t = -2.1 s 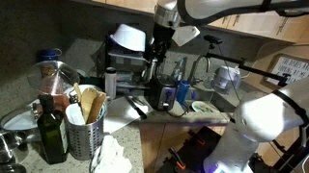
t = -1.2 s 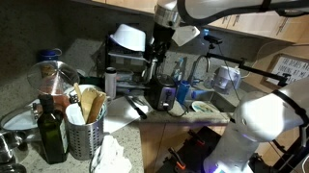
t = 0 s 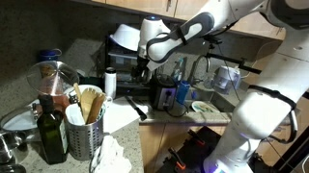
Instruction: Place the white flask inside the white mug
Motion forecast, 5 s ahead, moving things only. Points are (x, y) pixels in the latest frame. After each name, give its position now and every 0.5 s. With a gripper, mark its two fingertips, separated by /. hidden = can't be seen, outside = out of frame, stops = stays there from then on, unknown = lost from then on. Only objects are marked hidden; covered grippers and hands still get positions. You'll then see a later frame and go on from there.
white flask with black lid: (111, 84) (111, 84) (111, 84) (111, 84) (111, 84) (111, 84) (111, 84) (111, 84) (111, 82) (113, 76) (112, 69)
gripper: (145, 75)/(135, 80) (133, 72)/(122, 77) (123, 68)/(112, 71) (121, 67)/(109, 69) (117, 69)/(105, 71) (115, 70)/(103, 72) (116, 70)/(104, 72) (115, 70)/(106, 72) (115, 70)/(106, 72) (117, 63)/(108, 64) (118, 54)/(108, 55)

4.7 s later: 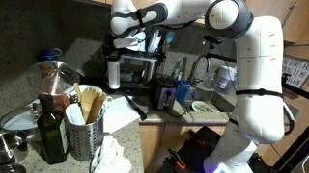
white flask with black lid: (114, 72) (110, 67) (107, 66) (107, 64) (114, 63) (116, 68) (112, 72) (107, 75) (101, 78) (101, 80) (101, 82)
gripper: (118, 58)/(109, 60) (115, 52)/(105, 52) (108, 51)/(97, 51) (112, 45)/(103, 45) (120, 45)/(113, 44) (120, 50)/(115, 50) (116, 54)/(111, 55) (111, 56)/(106, 57) (106, 58)/(100, 60) (105, 61)/(100, 63) (105, 62)/(99, 64)

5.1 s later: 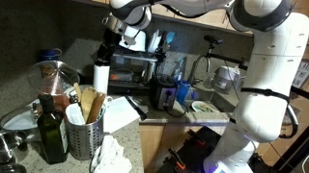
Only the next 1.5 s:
white flask with black lid: (101, 82) (99, 95) stops
gripper: (105, 63)/(99, 65) (103, 72)/(97, 75) (101, 75)/(95, 78) (109, 64)/(103, 67)

